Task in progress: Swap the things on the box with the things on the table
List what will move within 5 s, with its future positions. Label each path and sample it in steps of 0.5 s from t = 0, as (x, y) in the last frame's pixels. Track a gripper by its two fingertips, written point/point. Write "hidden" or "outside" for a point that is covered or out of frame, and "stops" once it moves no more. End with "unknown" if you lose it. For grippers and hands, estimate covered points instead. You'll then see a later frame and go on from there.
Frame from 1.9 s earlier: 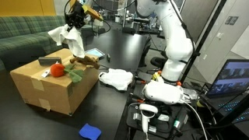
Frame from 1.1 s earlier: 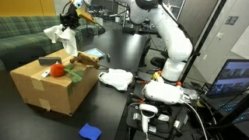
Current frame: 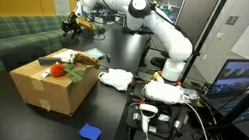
gripper: (72, 38)/(65, 36) (78, 43)/(67, 41) (91, 54)/(80, 54) (99, 58)/(88, 58) (93, 54)/(82, 53) (83, 41)/(70, 38) (72, 37)/(61, 38) (60, 34)/(49, 36) (56, 40)/(45, 43) (55, 48)/(45, 52) (58, 52)/(49, 56)

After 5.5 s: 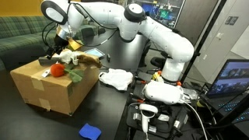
dark grey eraser block: (50, 61) (50, 61) (50, 61) (49, 61) (51, 60) (55, 55) (66, 55) (81, 62) (96, 71) (111, 80) (105, 85)
gripper: (58, 54)/(50, 58) (59, 57)/(51, 61) (61, 59)/(54, 63) (58, 60)/(55, 62) (59, 60)/(57, 62) (63, 54)/(60, 56) (74, 53)/(72, 55) (81, 47)/(80, 49) (103, 61)/(103, 63) (116, 74)/(117, 76) (111, 82)/(111, 84)

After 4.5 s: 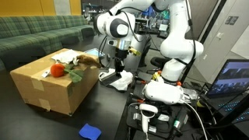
dark grey eraser block: (111, 79) (105, 85) (105, 92) (107, 97) stops
gripper: (116, 74)/(117, 76) (111, 81)/(112, 83) (107, 83)/(106, 85) (108, 81)/(105, 87) (104, 81)/(102, 88) (91, 67)/(89, 75) (75, 57)/(71, 65) (63, 57)/(58, 65) (59, 59)/(54, 68) (61, 63)/(56, 72) (60, 65)/(55, 74)

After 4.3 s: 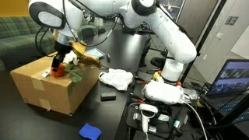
red plush radish with green leaves: (65, 72) (65, 72) (65, 71) (65, 71) (65, 70) (67, 71) (77, 75) (94, 90) (102, 100) (103, 107) (100, 117)
gripper: (61, 62)/(56, 70) (60, 65)/(55, 74) (61, 66)/(56, 75) (60, 66)/(57, 71) (59, 67)/(58, 69) (60, 68)/(59, 70) (71, 71)/(71, 73) (90, 87)/(90, 89) (99, 97)/(98, 99) (102, 98)/(100, 103) (103, 99)/(99, 108)

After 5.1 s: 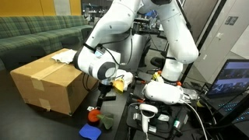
gripper: (102, 100)/(99, 109) (99, 112)/(95, 124) (94, 126)/(86, 138) (95, 130)/outside (95, 130)/outside (95, 130)/outside (95, 129)/outside (97, 128)/outside (97, 127)/outside stops

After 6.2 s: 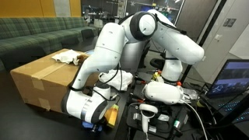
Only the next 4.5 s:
blue sponge: (92, 126) (92, 126) (88, 114) (83, 99) (77, 83) (61, 60) (57, 55) (58, 60) (57, 69) (54, 73)
gripper: (98, 126)/(94, 136) (96, 128)/(95, 132) (98, 128)/(97, 130) (96, 115)/(95, 117) (81, 88)/(80, 90) (64, 65)/(63, 66) (61, 62)/(59, 62) (63, 66)/(61, 67) (66, 67)/(58, 70) (66, 64)/(53, 69)

